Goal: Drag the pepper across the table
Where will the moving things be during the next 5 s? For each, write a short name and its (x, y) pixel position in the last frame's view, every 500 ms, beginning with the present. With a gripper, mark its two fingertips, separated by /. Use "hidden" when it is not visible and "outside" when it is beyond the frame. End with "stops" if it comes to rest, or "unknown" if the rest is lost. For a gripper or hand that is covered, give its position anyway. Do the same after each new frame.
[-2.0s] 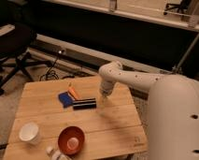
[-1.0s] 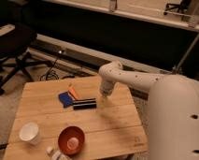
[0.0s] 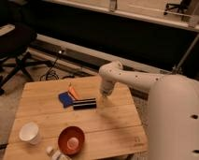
robot's right gripper: (99, 107)/(102, 92) (92, 96)/(97, 82) (76, 90)/(82, 76) (70, 92)/(78, 78) (67, 95)/(77, 82) (66, 94)/(72, 85) (71, 90)/(72, 89) (71, 93)/(74, 88) (68, 95)/(76, 83) stops

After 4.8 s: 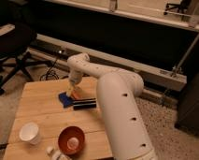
orange pepper: (74, 93) (74, 93) (74, 93) (74, 93) (74, 93) (75, 93) (76, 93) (79, 92) (84, 92) (87, 93) (89, 93)
robot's right gripper: (67, 95)/(75, 83) (67, 95)/(75, 83) (68, 95)/(75, 83) (68, 94)/(74, 85) (68, 95)/(74, 86) (68, 94)/(72, 88) (68, 94)/(72, 88) (74, 94)/(78, 88) (80, 93)/(84, 88) (82, 94)/(87, 89) (83, 95)/(87, 89)

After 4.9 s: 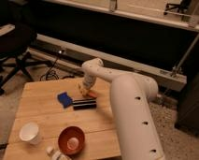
orange pepper: (88, 93) (89, 93) (90, 92) (94, 93) (98, 95) (100, 98) (101, 100) (104, 102) (105, 103) (106, 104) (107, 105)
robot's right gripper: (83, 95)/(87, 89) (83, 95)/(88, 89) (85, 95)/(89, 89) (88, 96)/(92, 91) (94, 97)/(96, 94) (96, 99)/(98, 96) (98, 99)/(100, 96) (100, 101)/(102, 98) (99, 105)/(105, 97) (100, 107)/(106, 98) (103, 110)/(109, 101)

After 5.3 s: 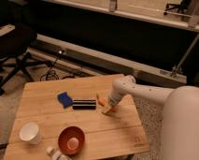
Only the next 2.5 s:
orange pepper: (107, 105) (106, 105) (106, 106) (109, 109) (112, 111) (114, 112)
robot's right gripper: (104, 111)/(110, 102) (107, 107)/(108, 105) (108, 107)/(109, 107) (112, 110)/(113, 109) (116, 112)/(116, 111) (117, 114)/(117, 114)

